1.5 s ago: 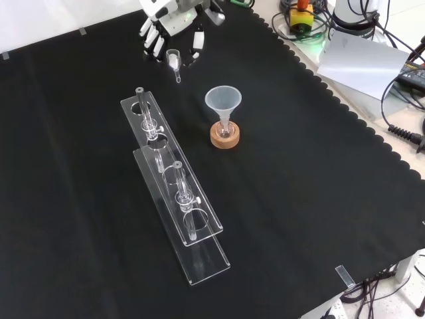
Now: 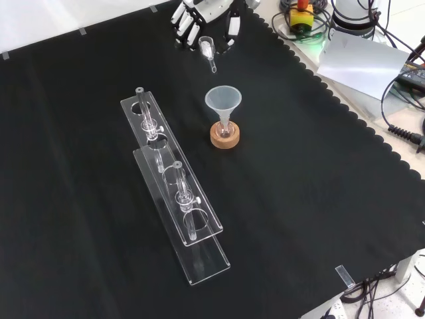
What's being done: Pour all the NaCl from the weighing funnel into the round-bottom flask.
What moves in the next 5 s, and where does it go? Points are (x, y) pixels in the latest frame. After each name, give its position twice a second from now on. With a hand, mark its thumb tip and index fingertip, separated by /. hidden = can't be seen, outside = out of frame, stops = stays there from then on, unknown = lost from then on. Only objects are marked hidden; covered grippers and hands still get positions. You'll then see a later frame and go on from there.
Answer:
clear glass weighing funnel: (208, 51) (210, 57) (212, 64) (213, 69) stops
white five-fingered robot hand: (220, 50)/(193, 48) (222, 55)/(195, 55) (224, 60)/(197, 63) (225, 65)/(199, 69) (226, 66)/(199, 70) (228, 67)/(201, 72) (227, 66)/(201, 71) (227, 65)/(201, 71) (226, 64)/(201, 70) stops

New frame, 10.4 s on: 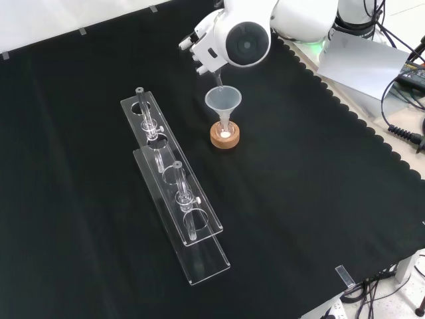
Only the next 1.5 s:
clear glass weighing funnel: (216, 69) (213, 67) (209, 64) (205, 59)
white five-fingered robot hand: (227, 58)/(201, 66) (224, 57)/(199, 64) (221, 54)/(194, 60) (217, 52)/(190, 57)

